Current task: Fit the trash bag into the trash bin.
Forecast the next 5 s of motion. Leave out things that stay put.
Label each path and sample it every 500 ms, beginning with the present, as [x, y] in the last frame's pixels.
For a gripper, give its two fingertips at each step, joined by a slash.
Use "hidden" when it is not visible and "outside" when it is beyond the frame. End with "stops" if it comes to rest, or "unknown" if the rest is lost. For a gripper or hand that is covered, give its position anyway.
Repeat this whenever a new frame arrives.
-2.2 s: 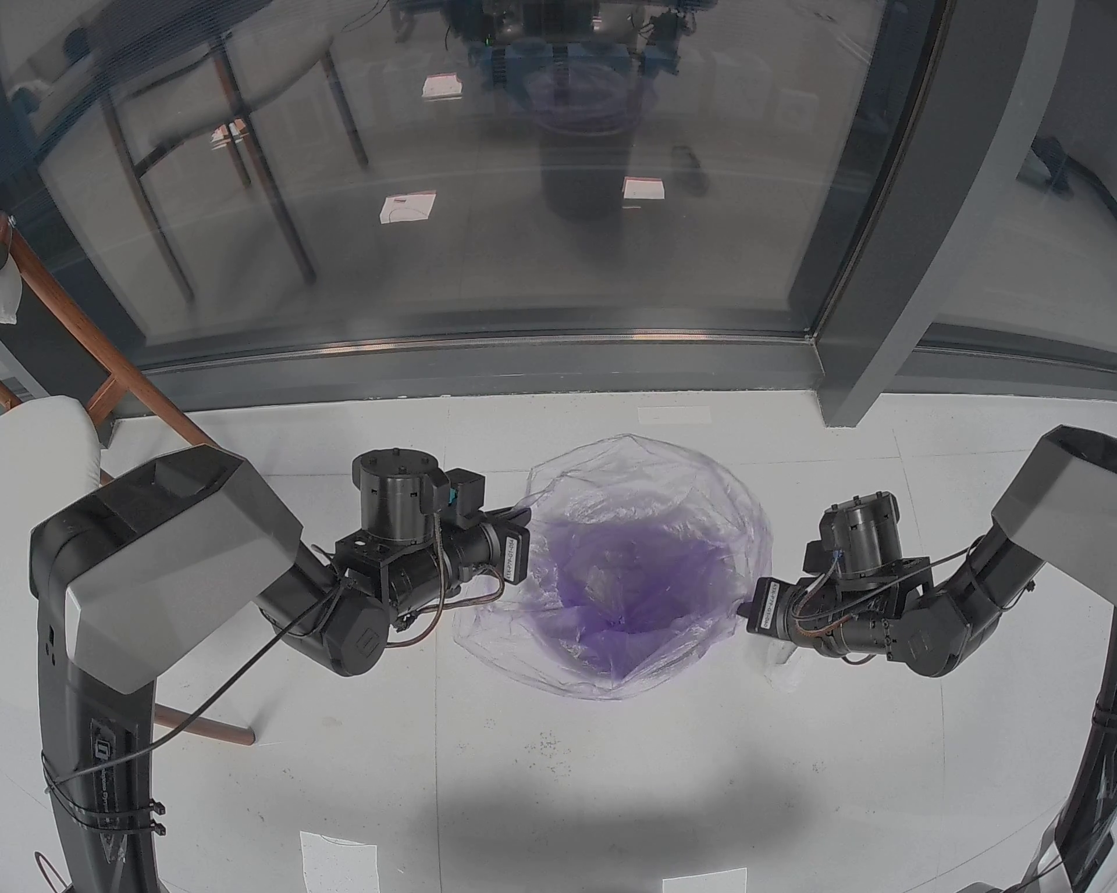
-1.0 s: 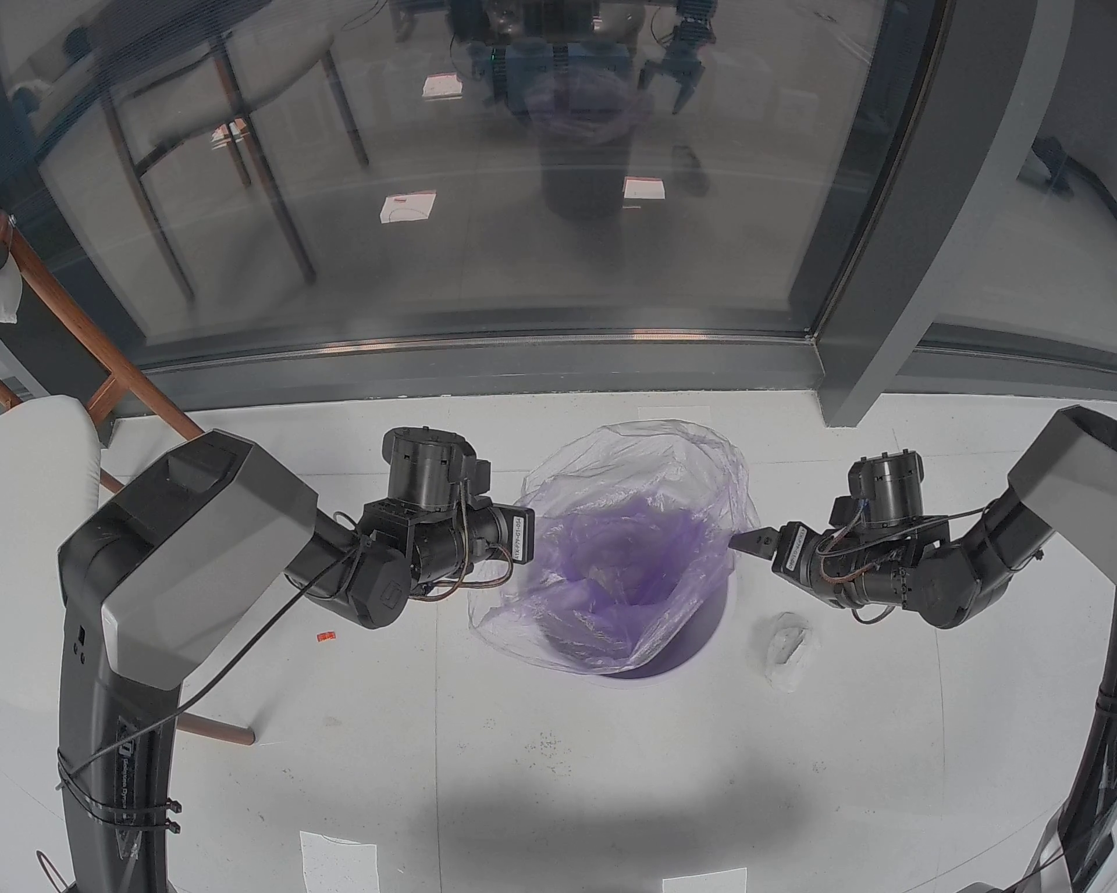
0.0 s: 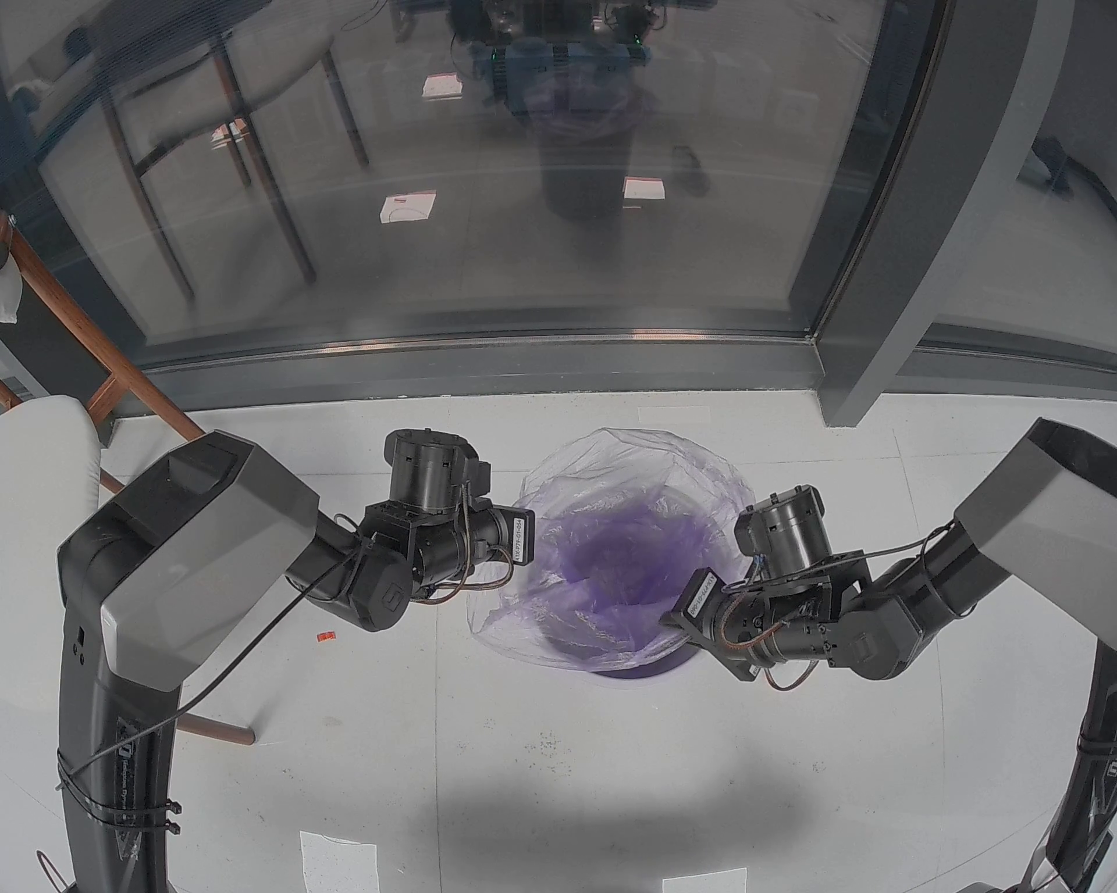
translucent purple trash bag: [618, 553] [622, 561] [627, 569] [630, 576] [630, 576] [630, 576] [629, 570] [627, 555] stops
crumpled white tissue: [785, 649] [785, 649] [785, 649] [785, 649] [785, 649] [785, 649] [786, 645] [787, 634] [787, 630] [794, 608] [792, 526]
robot's left gripper: [519, 516]/[523, 516] [518, 524]/[522, 525] [517, 523]/[520, 523] [472, 510]/[552, 520] [439, 501]/[525, 499] [402, 476]/[491, 465] [400, 472]/[489, 459] [395, 458]/[486, 448] [390, 446]/[481, 429] [387, 446]/[478, 429] [382, 443]/[473, 425]
robot's right gripper: [664, 625]/[673, 634] [687, 708]/[691, 710] [675, 678]/[747, 713] [796, 595]/[856, 634] [807, 604]/[867, 604] [772, 657]/[830, 653] [762, 621]/[820, 622] [758, 613]/[816, 614] [757, 614]/[814, 615] [782, 621]/[787, 621] [845, 514]/[849, 516]

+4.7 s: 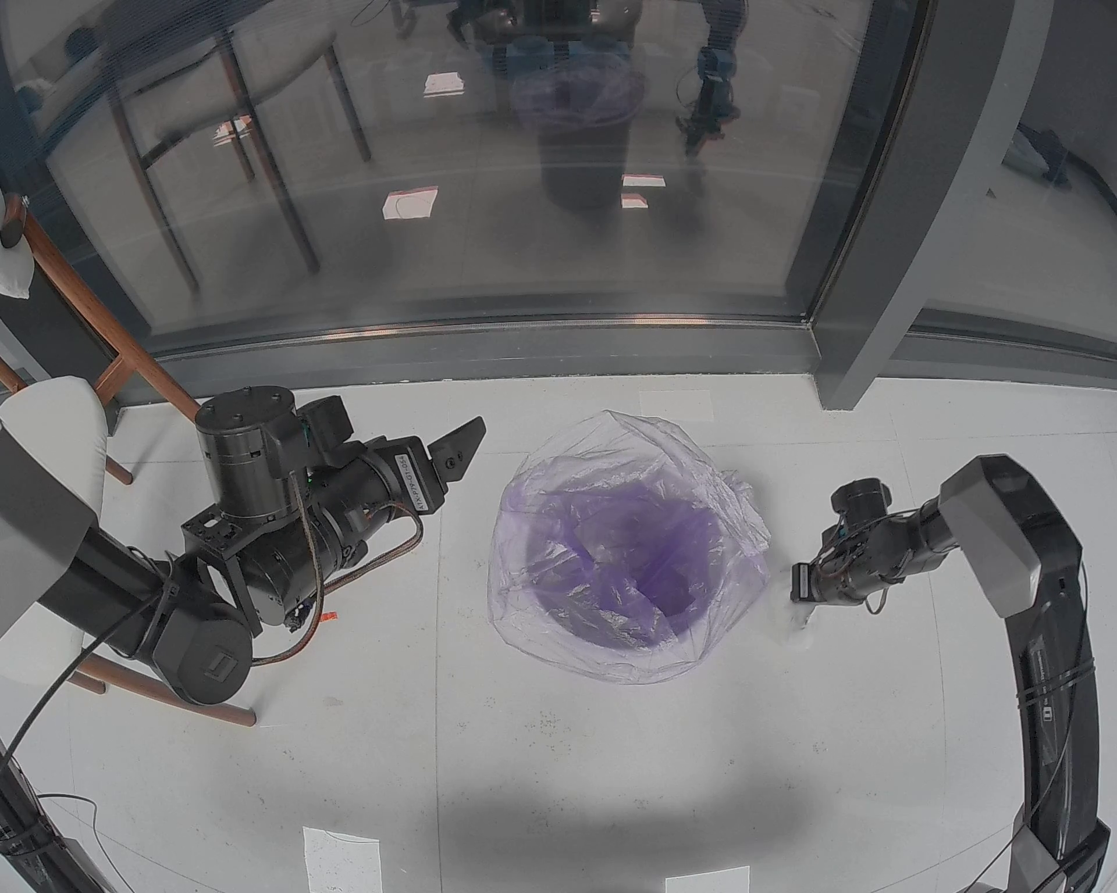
crumpled white tissue: [799, 593] [787, 481] [736, 438] [668, 495] [658, 528] [641, 533] [631, 549] [616, 563] stops
robot's left gripper: [386, 445]/[477, 427] [378, 441]/[469, 422] [372, 441]/[464, 422] [372, 439]/[464, 419] [372, 434]/[464, 414] [371, 437]/[463, 416] [368, 437]/[460, 416] [341, 409]/[430, 379] [167, 396]/[234, 339] [42, 514]/[92, 468] [60, 721]/[132, 747]
robot's right gripper: [796, 598]/[801, 598] [859, 439]/[863, 442] [727, 418]/[732, 422] [663, 479]/[669, 481] [655, 492]/[660, 493] [638, 516]/[643, 515] [638, 543]/[653, 539] [630, 444]/[695, 435] [813, 285]/[873, 304] [1049, 527]/[1094, 509] [1050, 708]/[1108, 676]

